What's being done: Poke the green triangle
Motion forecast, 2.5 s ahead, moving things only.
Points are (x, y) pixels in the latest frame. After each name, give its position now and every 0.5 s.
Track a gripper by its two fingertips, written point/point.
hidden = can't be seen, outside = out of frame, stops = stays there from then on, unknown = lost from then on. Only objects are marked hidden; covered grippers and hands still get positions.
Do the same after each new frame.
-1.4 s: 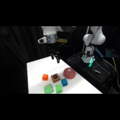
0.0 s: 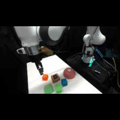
black robot gripper: (42, 75)/(42, 75) (44, 80)/(44, 81) (46, 86)/(46, 86) (47, 89)/(47, 89) (46, 88)/(46, 88) (46, 84)/(46, 85)

